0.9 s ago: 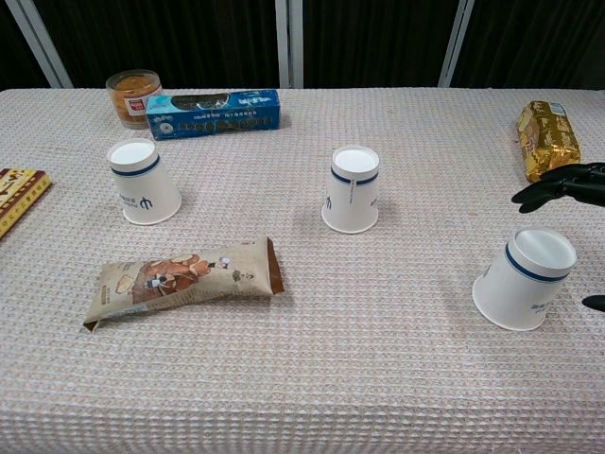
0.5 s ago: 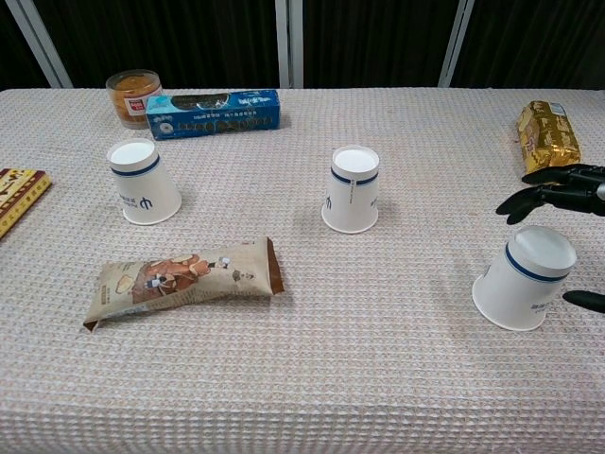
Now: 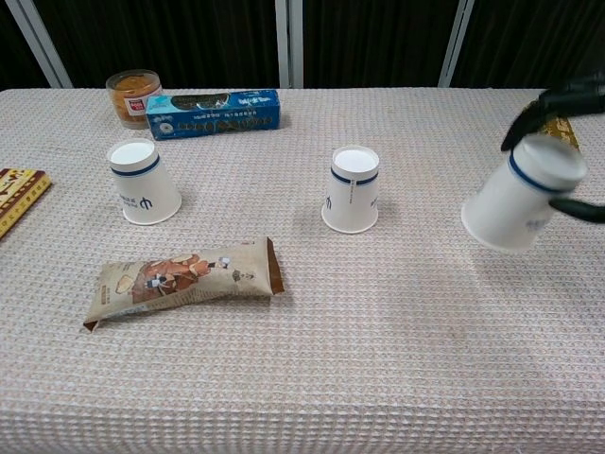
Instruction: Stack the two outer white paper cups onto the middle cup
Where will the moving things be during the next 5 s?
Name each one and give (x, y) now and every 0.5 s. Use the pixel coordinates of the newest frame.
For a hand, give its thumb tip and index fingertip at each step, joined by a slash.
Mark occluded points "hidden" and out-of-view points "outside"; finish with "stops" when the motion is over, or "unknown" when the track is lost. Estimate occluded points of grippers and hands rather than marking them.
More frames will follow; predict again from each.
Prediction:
white paper cup with blue stripe: (522, 193) (393, 101) (369, 132) (337, 166) (344, 183) stops
white paper cup with blue stripe: (144, 183) (144, 183) (144, 183) (144, 183) (144, 183) (144, 183) (144, 183) (145, 181) (196, 128) (292, 106) (342, 110)
white paper cup with blue stripe: (352, 190) (352, 190) (352, 190) (338, 186) (344, 186) stops
left robot hand: outside outside outside outside outside (37, 181)/(82, 102) (111, 182)/(149, 124) (129, 183)/(154, 138) (179, 130)/(197, 76) (281, 106)/(297, 50) (337, 110)/(353, 57)
right robot hand: (550, 202)/(503, 149) (411, 99)/(377, 52) (381, 130)/(348, 94) (343, 166)/(315, 135) (372, 180)/(318, 110) outside outside outside outside outside outside

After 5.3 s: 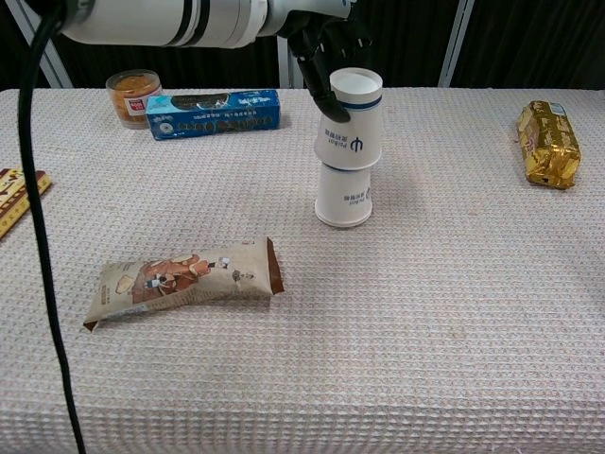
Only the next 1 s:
white paper cup with blue stripe: (350, 119) (341, 142) (337, 173)
left robot hand: (348, 119)/(365, 68) (341, 143)/(358, 96) (323, 168)/(354, 112)

